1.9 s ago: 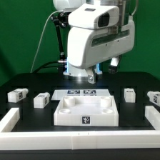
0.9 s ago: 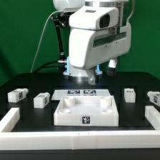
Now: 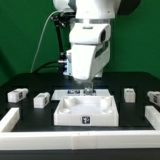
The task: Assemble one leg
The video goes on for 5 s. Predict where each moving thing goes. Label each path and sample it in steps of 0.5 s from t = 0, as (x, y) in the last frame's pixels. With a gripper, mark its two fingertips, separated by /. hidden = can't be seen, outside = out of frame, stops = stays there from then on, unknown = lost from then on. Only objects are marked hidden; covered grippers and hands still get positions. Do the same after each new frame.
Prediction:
white square tabletop: (86, 111) (86, 111) (86, 111) (86, 111) (86, 111) (86, 111) (86, 111) (85, 112) (90, 113) (99, 115) (109, 116)
gripper: (90, 93)/(97, 84) (91, 96)/(93, 89) (92, 97)/(93, 89) (88, 100)/(90, 92) (87, 102)/(88, 95) (87, 106)/(88, 98) (87, 104)/(88, 100) (88, 102)/(88, 102) (88, 102)/(88, 102) (95, 105)/(95, 105) (95, 105)/(95, 105)

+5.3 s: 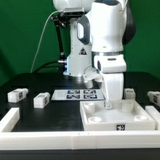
white square tabletop: (116, 118) (122, 120) (124, 123) stops
gripper: (106, 107)/(106, 107) (113, 109)/(113, 109) (116, 112)/(115, 111) (116, 113)/(115, 110) (117, 116)/(113, 108) (120, 108)/(116, 100) (128, 99)/(125, 93) (125, 99)/(132, 93) (136, 96)/(153, 92) (147, 93)/outside (147, 92)/outside

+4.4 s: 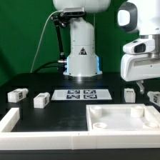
white table leg: (156, 98) (156, 98) (156, 98) (156, 98) (156, 98) (156, 98) (155, 98) (155, 93) (155, 85) (155, 83) (148, 83)
gripper: (147, 93)/outside (146, 92)/outside (149, 94)/outside (147, 92)/outside (149, 98)/outside (148, 99)/outside (153, 99)/outside (153, 97)/outside (154, 77)/outside (158, 80)/outside (141, 82)/(150, 80)

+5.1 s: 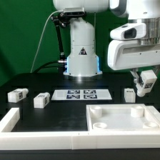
white table leg: (146, 83) (145, 82) (143, 82) (146, 86) (150, 92) (150, 98) (154, 104) (154, 105) (153, 104) (152, 108) (152, 111)
gripper: (141, 82)/(150, 81) (137, 82)/(147, 80) (137, 81)/(147, 79) (143, 84)/(153, 83) (144, 89)/(154, 87) (144, 96)/(155, 95) (148, 103)/(159, 101) (149, 103)/outside (147, 102)/(158, 101) (143, 105)/(155, 103) (147, 110)/(158, 108)

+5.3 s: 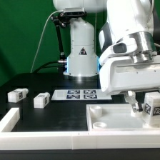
gripper: (145, 110)/(159, 108) (139, 111)/outside (139, 104)/outside (146, 104)/outside (141, 104)/outside (143, 107)/outside (147, 106)/(158, 103) (144, 105)/(158, 104) (145, 104)/(158, 106) (149, 103)/(159, 107) (143, 102)/outside

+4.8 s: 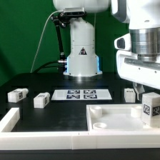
gripper: (146, 102)/outside (140, 105)/outside (139, 109)/outside (146, 108)/(159, 106) (144, 108)/(158, 107) (143, 107)/(156, 109) (144, 106)/(151, 110) (141, 104)/(155, 112) (138, 104)/outside (138, 106)/outside (136, 108)/outside

